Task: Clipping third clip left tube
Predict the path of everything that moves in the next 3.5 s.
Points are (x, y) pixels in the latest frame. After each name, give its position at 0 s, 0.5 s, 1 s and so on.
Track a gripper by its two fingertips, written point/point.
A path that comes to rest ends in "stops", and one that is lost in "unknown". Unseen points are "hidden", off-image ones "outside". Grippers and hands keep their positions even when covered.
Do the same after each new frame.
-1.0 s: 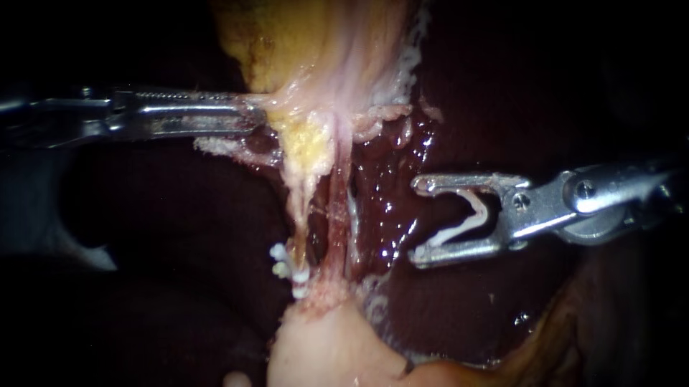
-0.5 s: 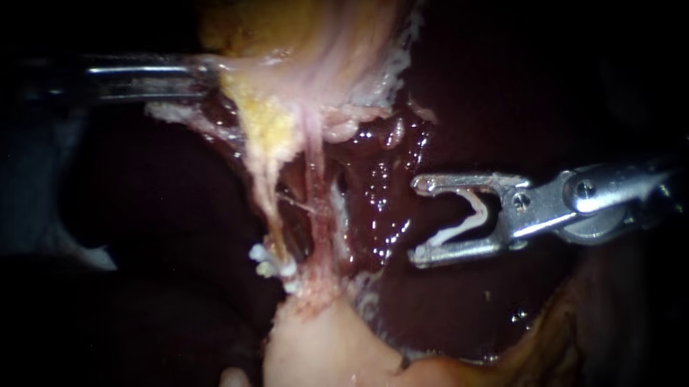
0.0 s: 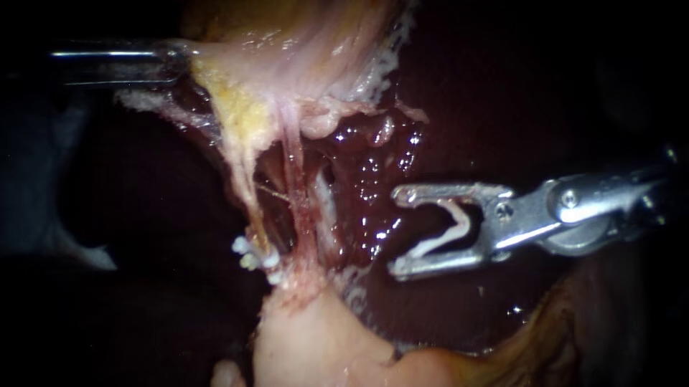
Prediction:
white surgical clip: (439, 228) (351, 229) (311, 224) (285, 224) (249, 225) (232, 216) (229, 211) (227, 205)
right gripper: (394, 195)/(391, 271) (310, 201)/(299, 269) (272, 199)/(259, 262) (247, 201)/(236, 264) (210, 203)/(202, 263) (193, 194)/(182, 251) (189, 189)/(177, 244) (185, 185)/(172, 237)

